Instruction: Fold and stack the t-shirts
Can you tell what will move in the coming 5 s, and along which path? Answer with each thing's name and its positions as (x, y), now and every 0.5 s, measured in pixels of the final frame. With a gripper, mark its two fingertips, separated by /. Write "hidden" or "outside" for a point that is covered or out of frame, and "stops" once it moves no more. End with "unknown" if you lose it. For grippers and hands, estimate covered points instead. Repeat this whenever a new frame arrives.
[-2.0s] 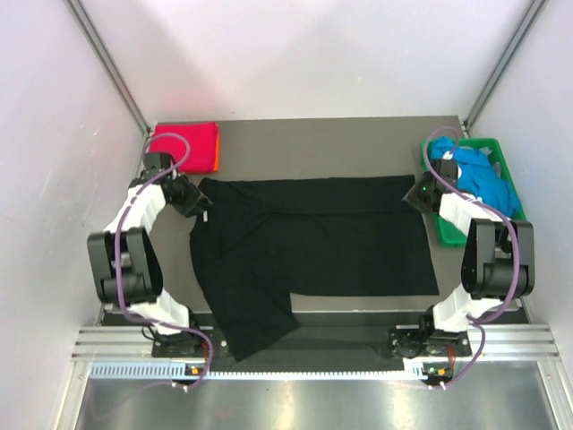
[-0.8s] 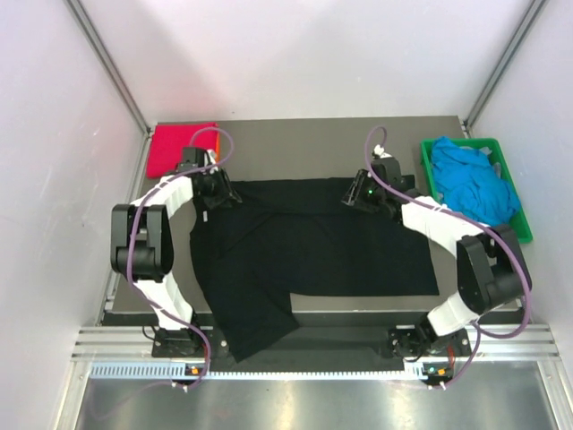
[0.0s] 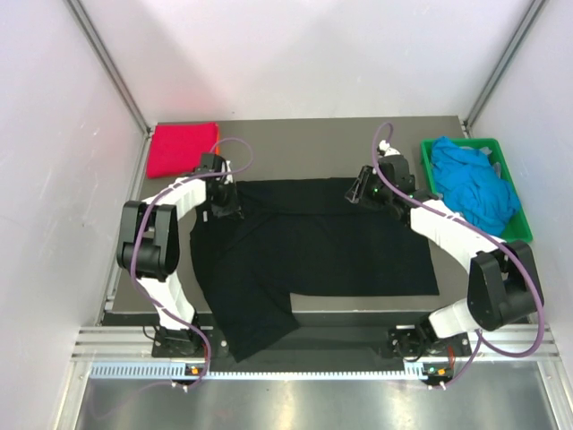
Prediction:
robot's left gripper: (239, 218)/(242, 217) (252, 220)/(252, 220) (222, 210)/(231, 209) (235, 220)/(238, 220) (257, 225)/(257, 225) (263, 237)/(269, 237) (201, 198)/(207, 194) (206, 208)/(213, 203) (210, 212)/(214, 209) stops
robot's right gripper: (347, 196)/(355, 198) (347, 199)/(355, 201) (344, 199)/(352, 201) (343, 201)/(350, 203) (342, 202)/(350, 204) (338, 205)/(346, 207) (288, 228)/(295, 231) (271, 234)/(278, 236) (272, 234)/(280, 237) (274, 235)/(281, 238) (278, 239)/(278, 239)

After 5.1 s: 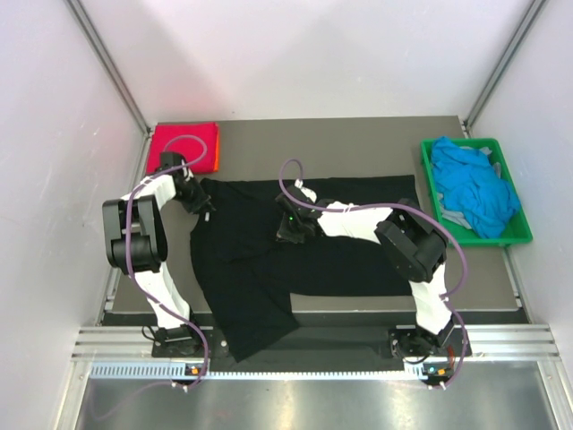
robot's left gripper: (214, 210)/(214, 209) (212, 208)/(213, 207) (213, 208)/(213, 208) (211, 216)/(211, 216) (211, 224)/(211, 224) (195, 203)/(201, 198) (204, 191)/(208, 187) (201, 195)/(203, 194) (198, 190)/(201, 187) (198, 185)/(201, 183) (198, 185)/(201, 183)
robot's right gripper: (278, 239)/(278, 239) (278, 237)/(278, 237) (277, 236)/(277, 236) (276, 232)/(276, 232) (279, 235)/(279, 235) (278, 236)/(278, 236) (278, 237)/(278, 237) (276, 238)/(276, 238) (280, 237)/(280, 237) (287, 236)/(287, 236) (290, 235)/(290, 235)

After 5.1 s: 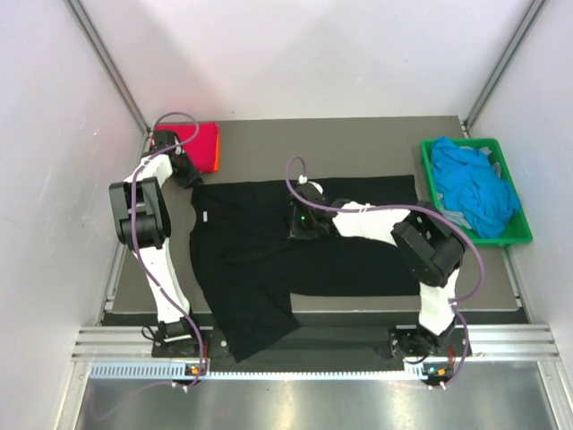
robot's left gripper: (198, 185)/(201, 183) (196, 186)/(201, 183) (202, 193)/(206, 189) (200, 199)/(203, 195) (199, 199)/(202, 194) (199, 198)/(202, 194) (197, 197)/(201, 193) (193, 196)/(197, 192) (180, 193)/(186, 187) (195, 207)/(200, 202) (193, 203)/(197, 198)
robot's right gripper: (290, 235)/(290, 235) (289, 229)/(295, 228) (230, 229)/(247, 222) (224, 243)/(238, 239) (226, 260)/(237, 254) (239, 254)/(243, 253) (240, 242)/(244, 240) (260, 230)/(264, 229) (277, 239)/(280, 238) (290, 234)/(293, 234) (323, 204)/(324, 204)

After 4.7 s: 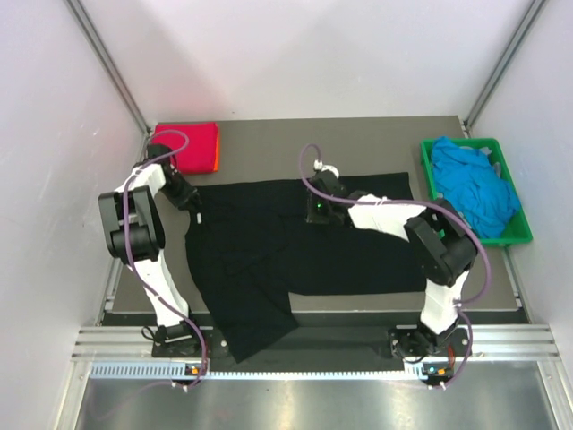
robot's left gripper: (194, 208)/(199, 203) (193, 199)/(197, 195) (190, 192)/(195, 188) (179, 199)/(186, 193) (193, 240)/(199, 234) (191, 207)/(195, 200) (200, 185)/(204, 177) (208, 190)/(212, 183) (209, 192)/(212, 184) (213, 198)/(218, 190) (207, 204)/(213, 196)
robot's right gripper: (306, 217)/(309, 217) (332, 196)/(334, 196) (333, 187)/(334, 187) (338, 191)/(341, 192) (313, 246)/(321, 246) (258, 322)/(265, 306) (241, 355)/(241, 339) (234, 352)/(234, 340) (235, 350)/(235, 345) (235, 339)/(235, 339) (231, 325)/(231, 322)

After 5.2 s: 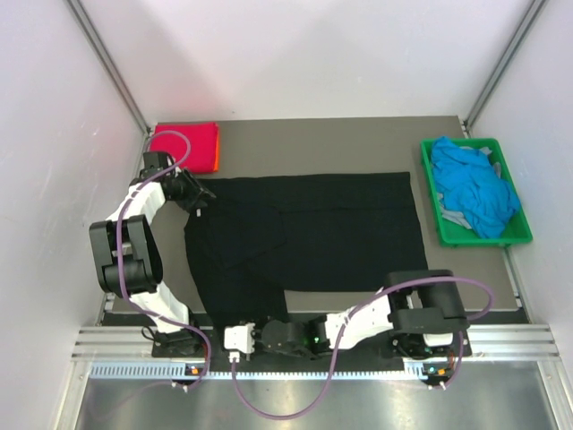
robot's left gripper: (207, 204)/(213, 197) (207, 205)/(213, 197) (206, 205)/(213, 198) (200, 200)/(207, 193) (202, 204)/(209, 197) (223, 228)/(229, 222) (218, 215)/(224, 211) (221, 213)/(228, 214) (235, 220)/(239, 224) (241, 219)/(245, 224) (240, 228)/(243, 233)
robot's right gripper: (240, 336)/(240, 326) (244, 347)/(244, 335) (241, 340)/(241, 340) (237, 307)/(237, 307) (246, 241)/(246, 241) (251, 244)/(251, 244) (252, 237)/(252, 237) (248, 232)/(248, 232) stops

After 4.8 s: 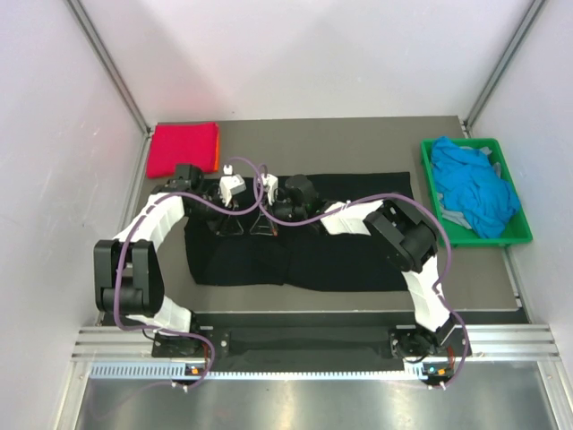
black t-shirt: (304, 233) (304, 233) (304, 233) (305, 232) (306, 231) (306, 231) (306, 231) (305, 226) (304, 219) (303, 213) (303, 212)
robot's left gripper: (240, 226)/(243, 231) (246, 233)/(246, 233) (248, 230)/(248, 230) (238, 216)/(238, 216) (239, 212)/(239, 212) (239, 213)/(239, 213) (236, 212)/(236, 212) (225, 199)/(225, 199) (221, 184)/(221, 184) (225, 169)/(225, 169) (224, 167)/(224, 167)
robot's right gripper: (251, 230)/(251, 230) (251, 232)/(251, 232) (266, 219)/(274, 217) (373, 241)/(382, 250) (421, 274)/(426, 284) (420, 285)/(424, 294) (422, 286)/(422, 286) (420, 264)/(420, 264) (408, 220)/(408, 220) (414, 219)/(414, 219) (413, 216)/(413, 216)

